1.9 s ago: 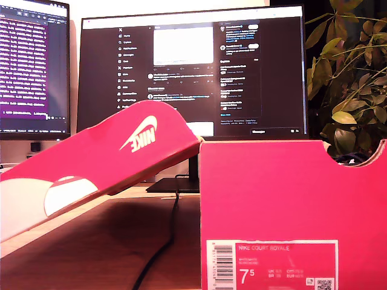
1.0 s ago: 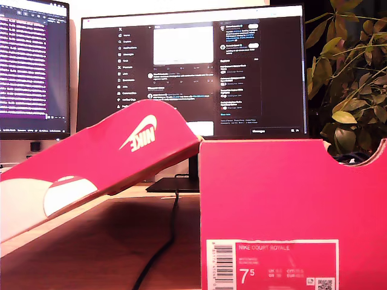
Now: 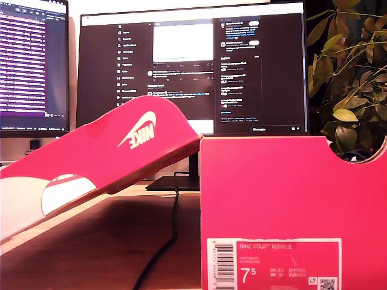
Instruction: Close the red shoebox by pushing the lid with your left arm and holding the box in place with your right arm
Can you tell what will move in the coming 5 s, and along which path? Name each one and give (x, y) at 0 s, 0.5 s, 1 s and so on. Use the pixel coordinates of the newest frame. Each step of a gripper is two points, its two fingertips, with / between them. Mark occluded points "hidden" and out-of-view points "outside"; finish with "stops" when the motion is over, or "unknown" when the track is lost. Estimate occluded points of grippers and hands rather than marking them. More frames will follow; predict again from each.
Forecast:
red Nike shoebox: (255, 200) (255, 200) (255, 200) (255, 198) (254, 187) (252, 177) (250, 171) (251, 174) (257, 177) (285, 170) (314, 160)

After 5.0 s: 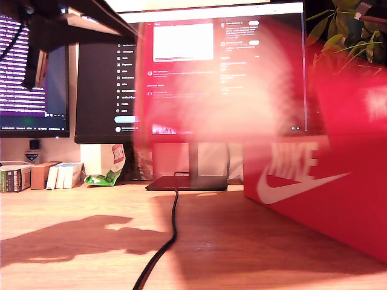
red Nike shoebox: (314, 160) (314, 202) (314, 202) (292, 192) (265, 184) (264, 175) (267, 156) (290, 160) (167, 184) (170, 214) (171, 221)
left gripper: (137, 41)/(137, 34) (104, 89)/(107, 83) (70, 192)/(76, 187) (84, 210)/(90, 204) (91, 218)/(97, 211) (84, 186)/(89, 180) (80, 90)/(83, 84) outside (137, 76)/(141, 69) (149, 47)/(152, 41) (145, 53)/(148, 48)
right gripper: outside outside outside outside outside outside outside (364, 196)/(359, 193) (318, 198)/(313, 195) (320, 115)/(316, 111) (282, 104)/(279, 101)

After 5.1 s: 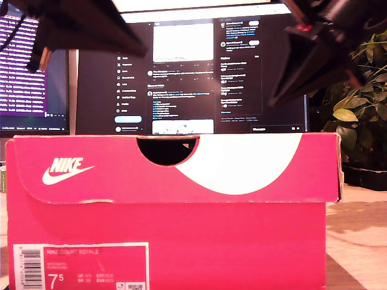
red Nike shoebox: (171, 221) (171, 221) (174, 220) (177, 219) stops
left gripper: (143, 56)/(146, 51) (90, 86)/(94, 80) (88, 83)/(92, 78) (84, 78)/(87, 73) (60, 65)/(63, 60) (31, 62)/(34, 57) outside outside outside outside outside
right gripper: (273, 106)/(269, 103) (260, 136)/(256, 134) (258, 136)/(254, 134) (266, 122)/(262, 120) (307, 66)/(304, 63) (322, 53)/(319, 50) outside outside outside outside outside

